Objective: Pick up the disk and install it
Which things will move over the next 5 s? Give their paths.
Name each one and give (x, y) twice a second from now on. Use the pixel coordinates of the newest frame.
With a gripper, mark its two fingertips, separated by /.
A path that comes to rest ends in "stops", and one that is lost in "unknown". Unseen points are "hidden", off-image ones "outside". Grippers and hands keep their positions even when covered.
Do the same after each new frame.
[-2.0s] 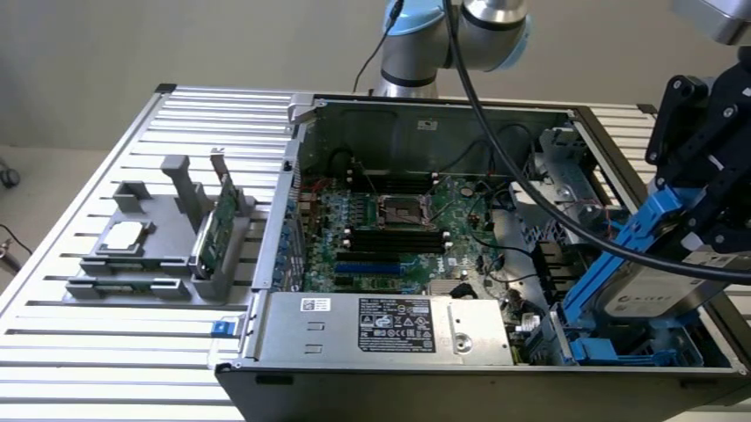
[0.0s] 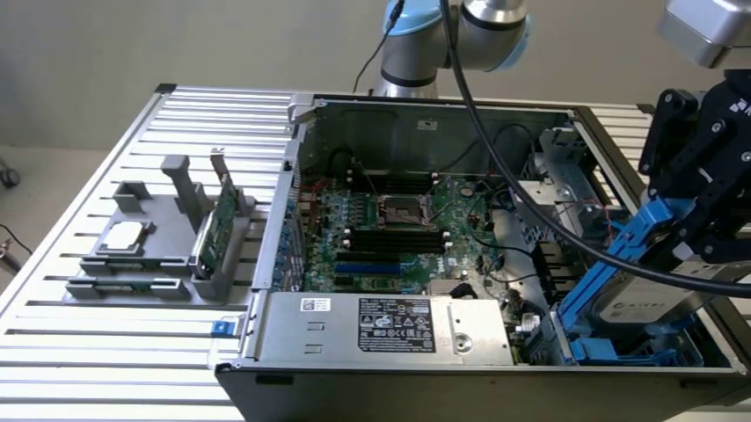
hard disk in blue caddy: (645, 275) (644, 278) (642, 280) (640, 282) (639, 284) (636, 288) (634, 291) (630, 296) (627, 300) (624, 304) (619, 309)
gripper: (635, 251)/(650, 277) (634, 253)/(648, 279) (632, 255)/(646, 281) (629, 258)/(643, 284) (626, 262)/(640, 287) (622, 265)/(636, 290) (618, 270)/(631, 295) (613, 275)/(626, 299) (609, 280)/(621, 304) (605, 284)/(617, 308) (600, 288)/(612, 312)

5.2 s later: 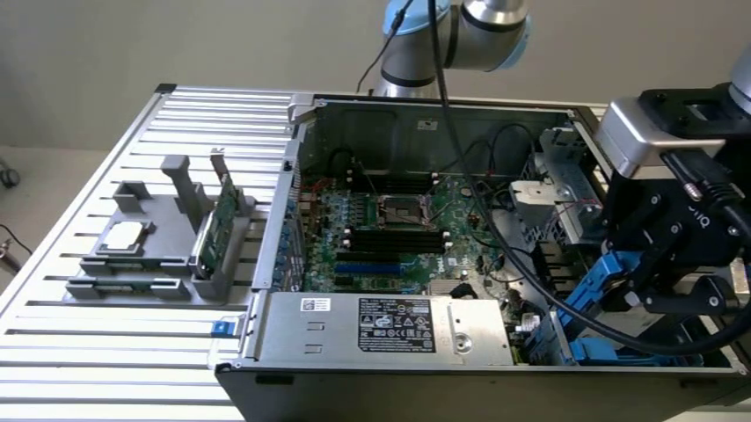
hard disk in blue caddy: (617, 311) (613, 316) (608, 321) (603, 326) (598, 332) (593, 338) (588, 345) stops
gripper: (598, 290)/(610, 314) (593, 295)/(604, 319) (588, 300)/(598, 324) (584, 304)/(594, 327) (582, 305)/(592, 329) (579, 299)/(595, 337) (577, 295)/(593, 332) (578, 288)/(593, 324) stops

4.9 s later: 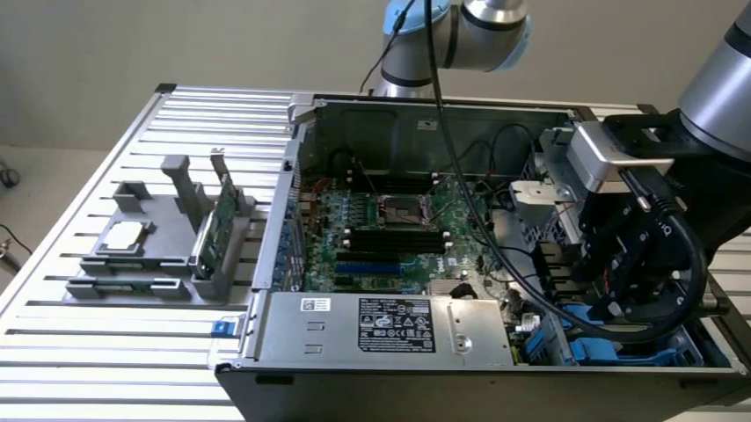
gripper: (580, 287)/(596, 323) (580, 287)/(596, 323) (580, 286)/(596, 322) (580, 286)/(594, 321) (582, 285)/(592, 320) (585, 283)/(592, 317) (592, 276)/(597, 310) (599, 268)/(603, 302) (603, 265)/(603, 299) stops

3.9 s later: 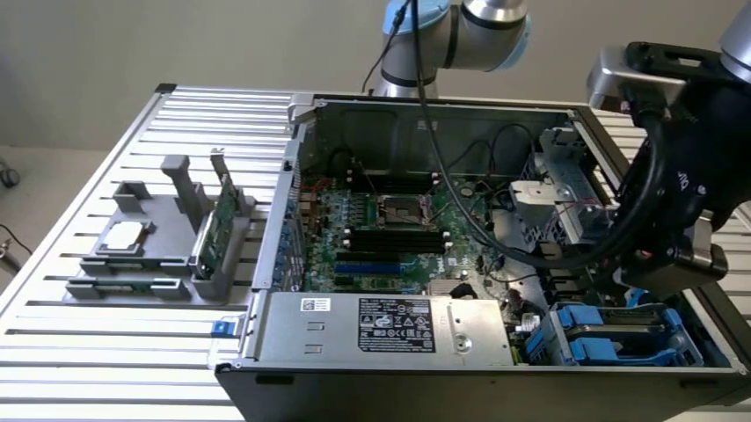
gripper: (603, 266)/(604, 299) (604, 265)/(602, 298) (605, 266)/(600, 296) (605, 269)/(599, 292) (605, 269)/(599, 291) (604, 273)/(599, 287) (605, 273)/(598, 287) (605, 272)/(598, 285) (618, 269)/(610, 282) (634, 268)/(627, 280) (645, 267)/(638, 279)

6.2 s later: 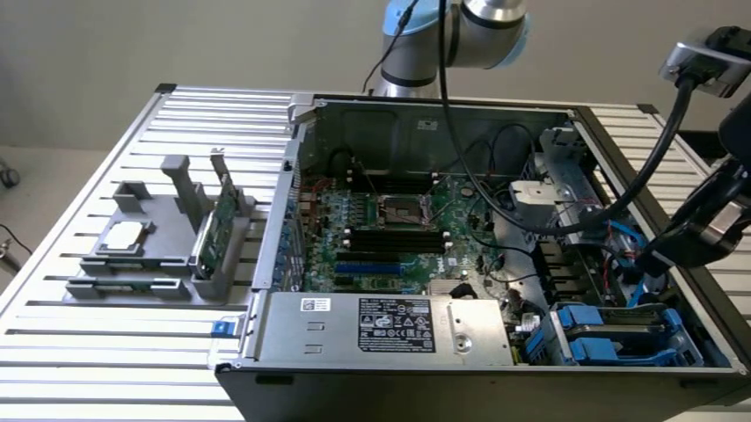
gripper: (652, 266)/(644, 277) (653, 266)/(644, 276) (654, 266)/(643, 276) (656, 267)/(643, 275) (657, 267)/(643, 274) (659, 268)/(643, 273) (661, 269)/(645, 274) (666, 273)/(649, 276) (668, 275)/(650, 278) stops

